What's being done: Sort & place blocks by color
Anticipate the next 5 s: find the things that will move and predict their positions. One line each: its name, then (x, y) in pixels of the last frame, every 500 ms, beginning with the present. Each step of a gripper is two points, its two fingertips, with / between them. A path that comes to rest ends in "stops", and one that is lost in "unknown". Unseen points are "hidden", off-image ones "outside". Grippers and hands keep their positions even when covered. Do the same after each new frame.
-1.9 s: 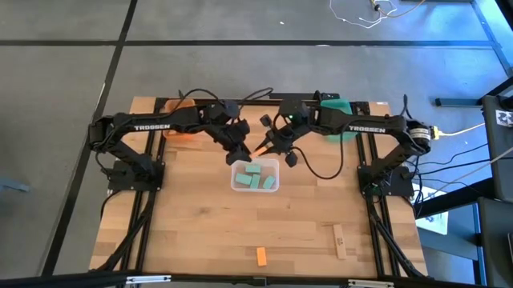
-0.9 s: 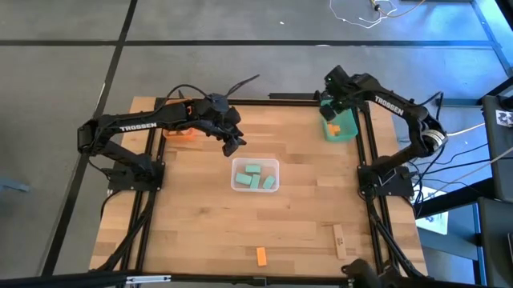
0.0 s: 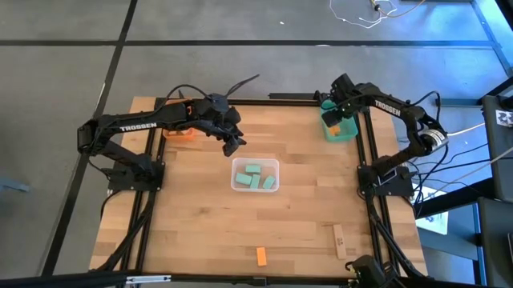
robot's left gripper: (244, 135)/(246, 142) (236, 153)/(238, 160) (233, 158)/(234, 166) stops
robot's right gripper: (335, 119)/(342, 115) (319, 117)/(324, 114) (342, 149)/(349, 147) (350, 183)/(358, 179) (349, 214)/(357, 210) (343, 238)/(352, 235) (339, 244)/(348, 240) (336, 246)/(345, 242) (335, 245)/(344, 242) (335, 244)/(342, 241) (329, 235)/(332, 234)

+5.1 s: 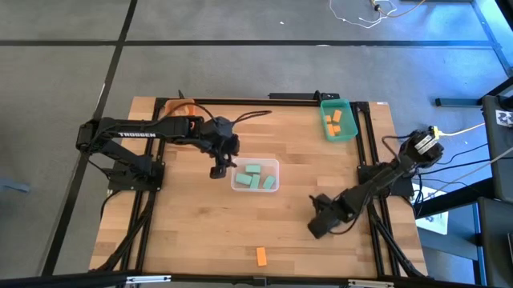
plain wooden block: hidden hidden hidden (281, 145) (281, 144) (280, 144) (280, 143) (253, 116) hidden hidden hidden
robot's left gripper: (237, 156)/(236, 165) (256, 146)/(253, 156) (264, 145)/(262, 155) (270, 134)/(270, 144) (273, 136)/(273, 146) (278, 140)/(277, 150) (278, 143)/(278, 145) (260, 120)/(261, 122) (196, 97)/(198, 98) (183, 106)/(185, 107) (182, 109)/(188, 112)
robot's right gripper: (324, 227)/(326, 225) (302, 189)/(304, 187) (282, 153)/(282, 150) (280, 149)/(281, 145) (280, 148)/(280, 145) (280, 148)/(280, 145) (280, 149)/(280, 146) (282, 148)/(283, 138) (287, 135)/(289, 125) stops

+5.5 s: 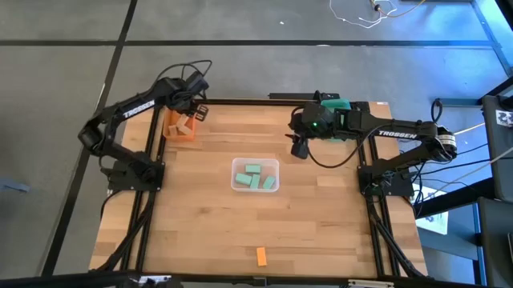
robot's left gripper: (184, 108)/(189, 110) (204, 133)/(206, 139) (222, 162)/(220, 168) (232, 167)/(233, 174) (236, 174)/(237, 180) (233, 181)/(234, 187) stops
robot's right gripper: (286, 135)/(289, 125) (285, 163)/(282, 153) (287, 176)/(283, 166) (286, 192)/(278, 184) (270, 221)/(261, 215) (271, 240)/(261, 237) (263, 253)/(253, 251) stops

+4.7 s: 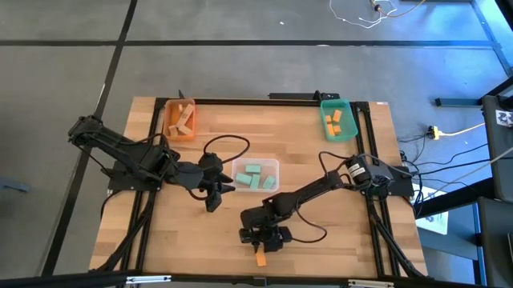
orange block: (261, 257) (258, 257) (256, 249) (253, 234) (254, 214) (251, 195) hidden hidden hidden hidden hidden
robot's left gripper: (234, 182)/(235, 188) (233, 188)/(234, 195) (230, 198)/(230, 204) (229, 197)/(229, 203) (226, 193)/(227, 200) (214, 190)/(215, 197) (205, 175)/(207, 182) (205, 153)/(207, 160) (202, 127)/(207, 133) (203, 115)/(208, 120) (211, 113)/(216, 118)
robot's right gripper: (264, 252)/(255, 252) (263, 253)/(254, 253) (261, 250)/(253, 249) (253, 234)/(247, 231) (259, 211)/(253, 208) (257, 195)/(251, 192) (262, 163)/(259, 157) (275, 131)/(274, 125) (287, 105)/(290, 100) (323, 101)/(328, 97) (339, 115)/(344, 111)

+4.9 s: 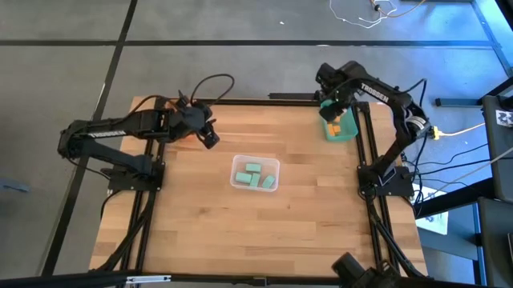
robot's left gripper: (211, 113)/(216, 119) (213, 112)/(217, 118) (213, 113)/(217, 118) (206, 112)/(207, 113) (194, 123)/(194, 123) (166, 122)/(166, 122) (140, 120)/(140, 120) (138, 125)/(138, 125) (137, 122)/(137, 122) (161, 119)/(161, 119) (185, 127)/(185, 127)
robot's right gripper: (340, 113)/(345, 109) (341, 121)/(346, 117) (338, 122)/(349, 115) (336, 110)/(338, 109) (319, 111)/(319, 110) (323, 111)/(323, 111) (338, 125)/(338, 124) (351, 136)/(351, 135) (365, 136)/(365, 136) (345, 129)/(346, 129) (330, 135)/(330, 135)

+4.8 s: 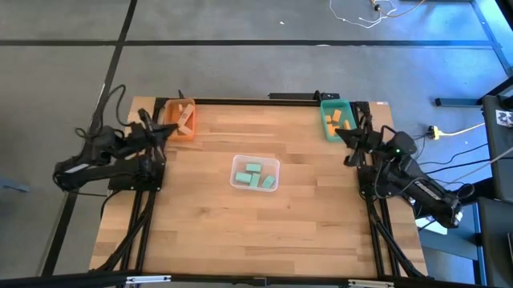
robot's left gripper: (178, 125)/(178, 125) (190, 130)/(191, 130) (203, 145)/(203, 145) (205, 153)/(205, 153) stops
robot's right gripper: (335, 130)/(335, 130) (328, 137)/(328, 137) (327, 138)/(327, 138) (325, 143)/(325, 143) stops

